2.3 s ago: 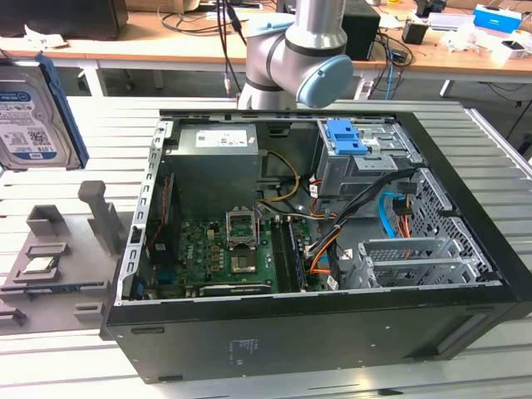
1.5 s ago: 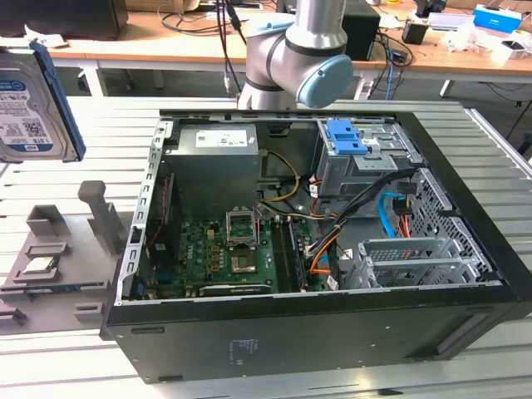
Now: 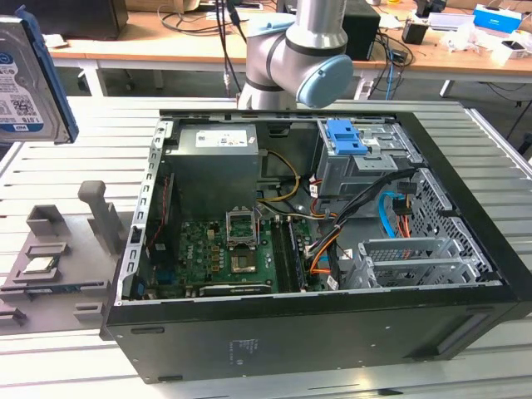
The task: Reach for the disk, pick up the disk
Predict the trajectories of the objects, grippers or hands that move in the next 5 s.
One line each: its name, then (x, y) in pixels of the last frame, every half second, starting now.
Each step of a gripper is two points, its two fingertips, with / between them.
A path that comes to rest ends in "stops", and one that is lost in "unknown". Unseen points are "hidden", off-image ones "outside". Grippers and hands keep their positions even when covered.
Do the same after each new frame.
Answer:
hard disk in blue caddy: (11, 82) (8, 77) (5, 67) (2, 53) (0, 43) (0, 37) (1, 32) (3, 31) (6, 29) (8, 27) (11, 25)

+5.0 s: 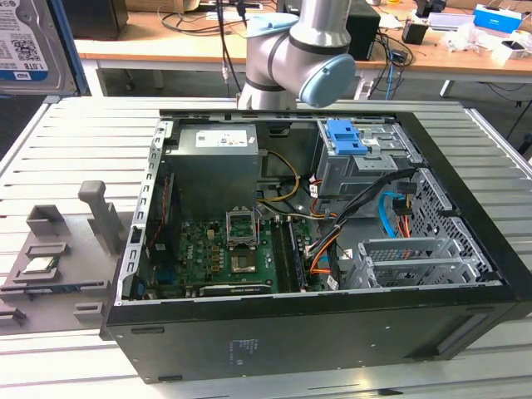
hard disk in blue caddy: (11, 25) (26, 24) (42, 25) (58, 25) (74, 25) (89, 25) (105, 25) (120, 25) (135, 25) (151, 25) (166, 25)

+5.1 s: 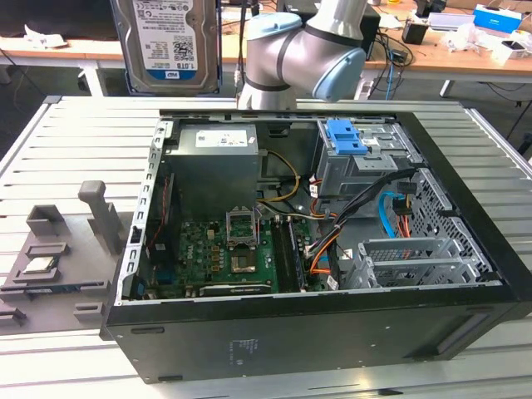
hard disk in blue caddy: (170, 25) (185, 25) (203, 25) (219, 25) (233, 25) (247, 24) (261, 24) (274, 24) (287, 24) (299, 23) (309, 23)

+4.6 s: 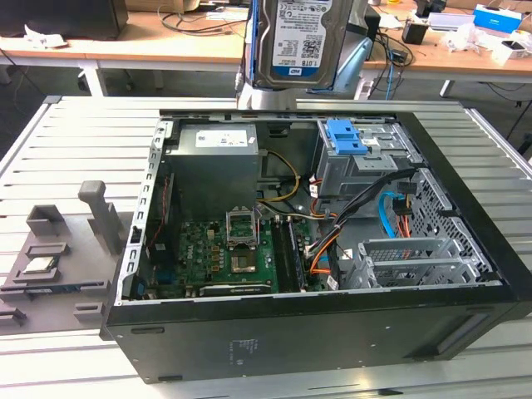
hard disk in blue caddy: (301, 23) (311, 23) (321, 23) (331, 23) (345, 23) (357, 23) (370, 23) (384, 23) (393, 23) (396, 25) (399, 27)

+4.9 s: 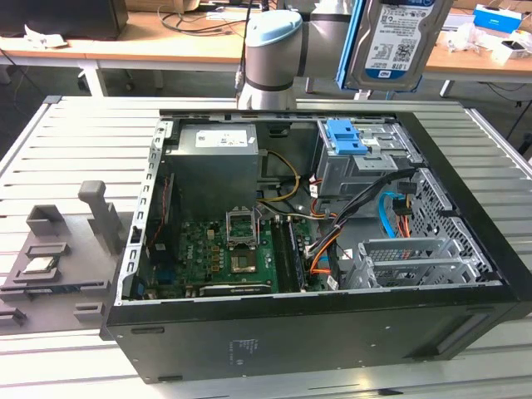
hard disk in blue caddy: (398, 27) (401, 29) (403, 32) (406, 34) (407, 37) (411, 39) (413, 41) (415, 43) (417, 44) (419, 46) (421, 48)
black robot gripper: (391, 3)/(387, 0) (394, 5)/(389, 1) (396, 8)/(391, 3) (398, 11)/(393, 4) (400, 12)/(395, 6) (403, 15)/(398, 7) (406, 17)/(401, 9) (407, 18)/(402, 11) (409, 20)/(404, 12) (411, 22)/(406, 14) (413, 24)/(408, 16)

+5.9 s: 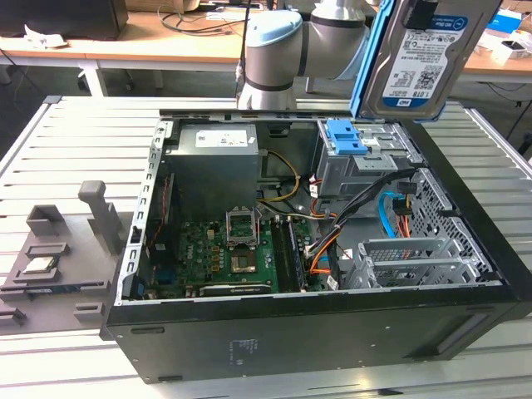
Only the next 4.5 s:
hard disk in blue caddy: (424, 52) (426, 54) (429, 56) (432, 60) (435, 63) (438, 65) (439, 68) (440, 70) (440, 73) (440, 76)
black robot gripper: (416, 27)/(411, 19) (419, 30)/(413, 21) (421, 32)/(416, 24) (425, 36)/(419, 27) (428, 39)/(422, 30) (430, 41)/(424, 32) (432, 44)/(426, 35) (434, 47)/(427, 37) (434, 50)/(427, 40) (433, 53)/(427, 44)

